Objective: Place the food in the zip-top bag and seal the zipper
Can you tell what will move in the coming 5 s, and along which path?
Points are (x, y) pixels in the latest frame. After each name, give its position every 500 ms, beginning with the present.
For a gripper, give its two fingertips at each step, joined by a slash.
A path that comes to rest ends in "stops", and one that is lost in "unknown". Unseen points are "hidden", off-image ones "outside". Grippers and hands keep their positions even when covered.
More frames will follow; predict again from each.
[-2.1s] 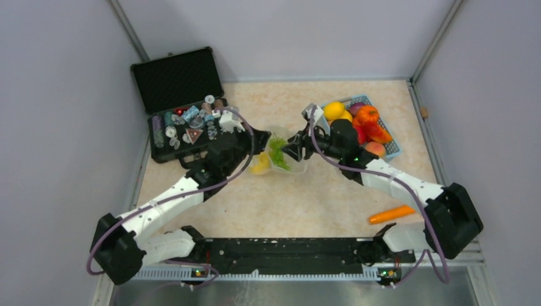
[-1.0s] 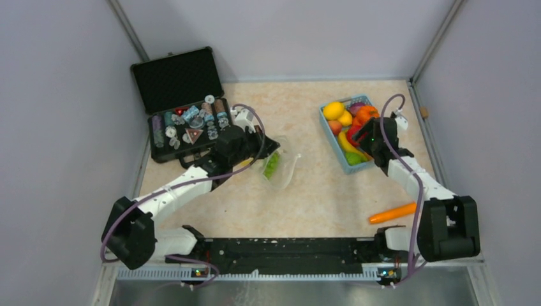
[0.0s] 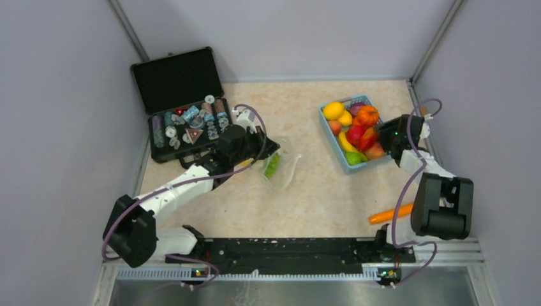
red-orange mango: (368, 139) (365, 142) (362, 145) (362, 147) (365, 147) (365, 147) (365, 147) (361, 143) (347, 141) (322, 145) (299, 160)
robot's right gripper: (375, 127)/(379, 138) (367, 126)/(373, 138) (359, 133)/(370, 142) (355, 135)/(367, 141) (359, 134)/(373, 140) (360, 138)/(372, 142) (359, 143)/(370, 147) (358, 138)/(368, 141) (340, 135)/(349, 138) (318, 138)/(324, 139) (288, 158)/(293, 155)

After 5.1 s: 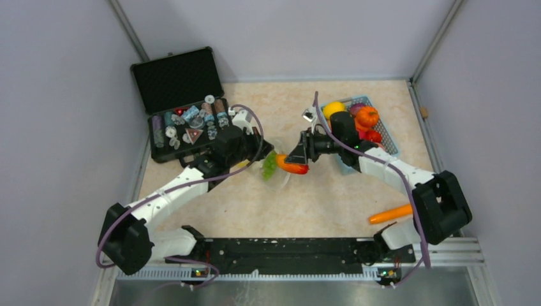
clear zip-top bag with white dots: (270, 163) (272, 162) (272, 160) (272, 158) (268, 157) (269, 153) (271, 152) (267, 149) (271, 150) (275, 151) (276, 150)
green grapes: (270, 166) (274, 165) (279, 161) (278, 160) (275, 161) (272, 156) (275, 150) (267, 148) (272, 152) stops
yellow toy food: (242, 161) (250, 163) (257, 168) (255, 171) (254, 170) (255, 168) (262, 170) (258, 169) (259, 165) stops
red-orange mango: (292, 164) (285, 163) (284, 158) (268, 162) (255, 166) (254, 165) (262, 167) (256, 169) (262, 170) stops
robot's left gripper: (273, 146)/(273, 146) (276, 144)/(276, 144) (280, 138)/(280, 138) (269, 135)/(269, 135) (255, 137)/(255, 137) (255, 138)/(255, 138) (261, 140)/(261, 140) (254, 131)/(254, 131) (267, 136)/(267, 136) stops
robot's right gripper: (285, 160)/(289, 157) (274, 161)/(280, 157) (277, 145)/(285, 142) (278, 145)/(289, 139) (283, 144)/(293, 141) (286, 140)/(287, 140) (292, 120)/(293, 120) (286, 122)/(287, 122) (289, 119)/(291, 118) (288, 123)/(298, 123) (312, 109)/(324, 110)

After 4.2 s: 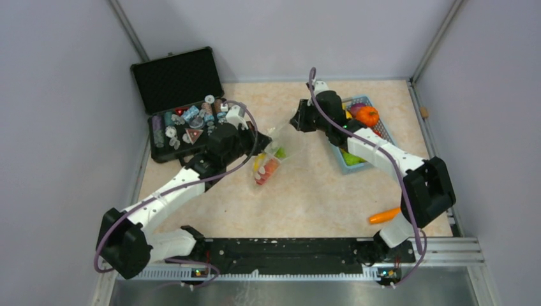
red apple: (356, 138) (356, 138) (356, 138) (356, 138) (356, 138) (355, 137) (351, 135) (350, 135) (350, 135) (350, 134) (346, 123)
robot's right gripper: (291, 121)/(295, 121) (293, 117)/(304, 117) (340, 112)/(353, 117) (360, 117)/(373, 128) (368, 117)/(378, 128) (359, 124)/(371, 134) (346, 130)/(361, 136) (343, 131)/(361, 136) (343, 132)/(361, 137) (347, 130)/(362, 135) (342, 120)/(356, 124)

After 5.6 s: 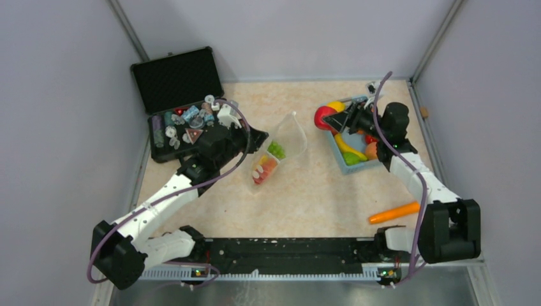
clear zip-top bag with white dots: (280, 150) (280, 150) (278, 150) (277, 151) (276, 152) (284, 160) (292, 169) (292, 169) (292, 167) stops
red-orange mango: (265, 170) (265, 170) (265, 170) (264, 170) (263, 171) (272, 175) (281, 178) (281, 178) (281, 178) (281, 178) hidden
red apple: (325, 118) (306, 127) (288, 138) (284, 141) (282, 147) (293, 159) (304, 167) (303, 167) (303, 168) (302, 168) hidden
robot's left gripper: (267, 134)/(267, 134) (267, 134)/(267, 134) (268, 134)/(268, 134) (268, 134)/(268, 134) (268, 134)/(268, 134) (238, 125)/(238, 125) (266, 139)/(283, 142) (315, 160)/(335, 175) (316, 165)/(332, 177) (315, 168)/(323, 175) (317, 165)/(317, 165)
robot's right gripper: (323, 118)/(332, 116) (303, 129)/(310, 122) (285, 139)/(294, 131) (281, 141)/(292, 131) (280, 138)/(295, 127) (309, 113)/(331, 108) (321, 127)/(344, 130) (378, 119)/(397, 136) (374, 122)/(391, 139) (372, 124)/(389, 140) (369, 122)/(385, 138)

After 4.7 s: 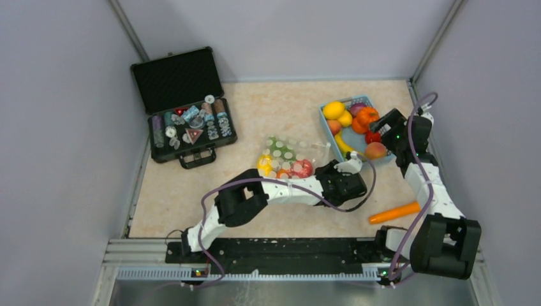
clear zip-top bag with white dots: (292, 165) (292, 162) (278, 155) (272, 160) (272, 162) (272, 162) (272, 162) (273, 162) (274, 163) (275, 164) (286, 150)
yellow toy food: (265, 166) hidden (270, 158) (260, 162) (257, 164) (254, 164) (252, 166) (251, 167) (251, 167) (253, 167) (266, 159)
red-orange mango: (281, 178) hidden (265, 162) (258, 169) (257, 172) (257, 172) (258, 172) (260, 173) (260, 173) (260, 174) (276, 164)
red apple: (302, 168) hidden (278, 163) (273, 168) (276, 170) (277, 170) (277, 170) (278, 170) (279, 171) (280, 172) (294, 153)
robot's left gripper: (318, 169)/(319, 170) (314, 155)/(314, 155) (258, 121)/(258, 121) (264, 130)/(264, 130) (272, 135)/(272, 135) (271, 136)/(271, 136) (270, 137)/(270, 137) (271, 137)/(271, 137) (273, 138)/(273, 138) (275, 140)/(275, 140) (283, 119)/(283, 119)
robot's right gripper: (371, 124)/(387, 140) (366, 122)/(382, 136) (357, 127)/(371, 139) (345, 121)/(362, 130) (336, 112)/(352, 121) (333, 106)/(348, 115) (329, 105)/(344, 114) (327, 107)/(338, 113) (330, 108)/(342, 113) (329, 105)/(339, 110) (325, 111)/(335, 109)

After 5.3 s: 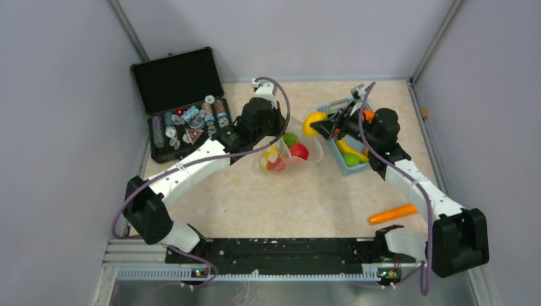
clear zip-top bag with white dots: (289, 148) (286, 150) (284, 152) (283, 154) (283, 156) (294, 160) (299, 162) (298, 162) (298, 160) (288, 156) (268, 156)
green grapes: (290, 140) (287, 144) (284, 147) (282, 147) (282, 146) hidden hidden (289, 145) (289, 144) (284, 143) (274, 147)
yellow toy food: (269, 158) (268, 160) (267, 162) (267, 163) (267, 165) (273, 170) (277, 172) (276, 171) (276, 171) hidden (253, 160)
red-orange mango: (277, 163) (277, 165) (277, 168) (280, 169) (282, 171) (290, 176) (294, 178) (294, 178) (294, 175) (285, 168) (265, 163)
red apple: (298, 153) (297, 155) (296, 156) (297, 158) (298, 159) (313, 167) (321, 172) hidden hidden (304, 167) (275, 166)
yellow lemon: (315, 123) (302, 128) (289, 133) (283, 139) (278, 146) (289, 159) (288, 165) (277, 161) (277, 162) hidden (260, 152)
robot's left gripper: (285, 121)/(285, 121) (285, 124)/(285, 124) (280, 124)/(280, 124) (275, 120)/(275, 120) (267, 123)/(276, 122) (278, 130)/(294, 134) (318, 146)/(336, 157) (315, 146)/(329, 154) (318, 149)/(318, 149) (286, 123)/(286, 123) (273, 124)/(273, 124)
robot's right gripper: (311, 123)/(321, 117) (292, 136)/(302, 128) (283, 135)/(294, 128) (279, 134)/(293, 124) (282, 126)/(298, 117) (307, 113)/(326, 112) (359, 115)/(377, 125) (366, 118)/(383, 130) (364, 118)/(381, 130) (357, 121)/(373, 131) (333, 123)/(349, 130)

